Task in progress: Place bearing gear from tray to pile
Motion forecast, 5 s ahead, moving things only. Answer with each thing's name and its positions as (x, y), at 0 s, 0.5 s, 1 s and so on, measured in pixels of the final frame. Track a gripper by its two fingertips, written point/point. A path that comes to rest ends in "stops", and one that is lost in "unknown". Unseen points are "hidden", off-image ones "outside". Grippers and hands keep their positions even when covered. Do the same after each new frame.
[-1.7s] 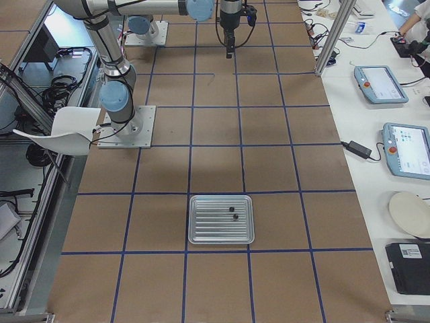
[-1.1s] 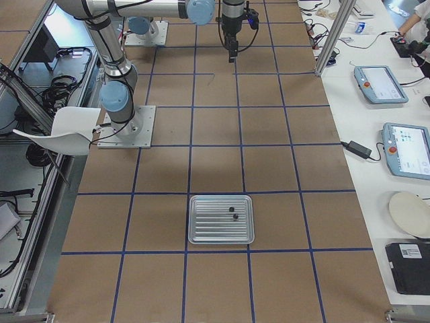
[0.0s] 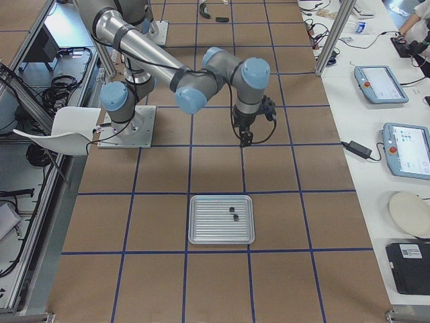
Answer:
small black bearing gear: (231, 209) hidden hidden hidden hidden hidden hidden (234, 213) (240, 194) (250, 161) (246, 96)
robot's right gripper: (235, 161)/(240, 181) (227, 200)/(234, 220) (227, 202)/(229, 222) (230, 204)/(229, 223) (231, 206)/(230, 220) (231, 208)/(230, 218) (231, 208)/(230, 216) (233, 207)/(232, 212) (234, 197)/(234, 203) (250, 148)/(250, 153) (245, 87)/(246, 92)

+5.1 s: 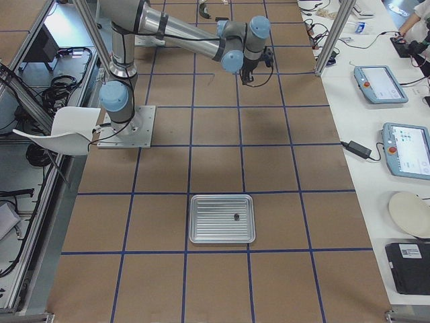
small black bearing gear: (245, 83) (237, 74) (229, 65) (225, 61) (225, 61) (225, 61) (225, 61) (225, 61) (225, 61) (224, 62) (228, 55)
robot's left gripper: outside outside outside/(231, 0) outside/(232, 2) (234, 10)/(235, 19) (235, 32)/(234, 42) (230, 46)/(229, 55) (227, 51)/(226, 58) (226, 53)/(225, 60) (225, 55)/(224, 61) (224, 57)/(224, 60)
robot's right gripper: (243, 79)/(244, 83) (229, 57)/(229, 60) (224, 54)/(225, 58) (240, 53)/(240, 65) (253, 84)/(253, 99) (251, 128)/(248, 146) (241, 175)/(244, 194) (232, 201)/(236, 219) (234, 209)/(238, 226) stops

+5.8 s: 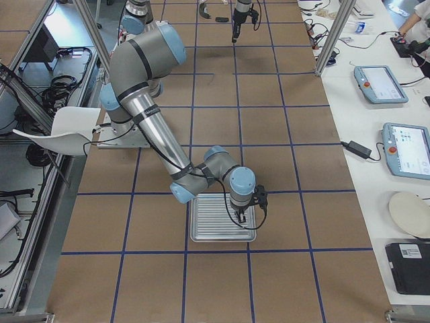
small black bearing gear: hidden hidden (252, 172) (249, 126) (243, 93) (234, 80) (224, 67) (221, 63) stops
robot's left gripper: (233, 37)/(233, 40) (237, 6)/(236, 8) outside (226, 2)/(226, 3) (223, 5)/(223, 6) (221, 5)/(221, 7) outside/(225, 5) outside/(236, 5) (241, 13)/(241, 21) (235, 33)/(236, 42) (225, 47)/(227, 56)
robot's right gripper: (238, 210)/(239, 217) (238, 205)/(239, 210) (250, 167)/(251, 172) (252, 118)/(253, 122) (239, 77)/(239, 80) (225, 58)/(226, 61) (222, 55)/(222, 58) (233, 52)/(233, 62) (237, 51)/(237, 64) (231, 36)/(231, 50) (231, 41)/(233, 54)

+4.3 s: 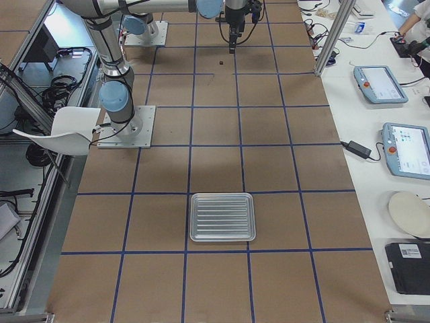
robot's left gripper: (239, 25)/(240, 34) (229, 41)/(231, 51) (223, 50)/(224, 59) (221, 54)/(222, 62) (220, 57)/(221, 62) (220, 58)/(221, 61) (226, 52)/(226, 54) (239, 22)/(239, 24) outside outside (223, 1)/(223, 3)
robot's right gripper: (233, 40)/(232, 53) (230, 36)/(231, 49) (235, 45)/(236, 58) stops

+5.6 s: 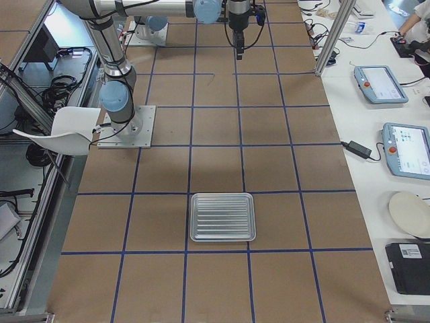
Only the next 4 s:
robot's left gripper: (223, 3)/(223, 4) (222, 3)/(222, 5) outside/(224, 4) outside outside outside outside outside outside

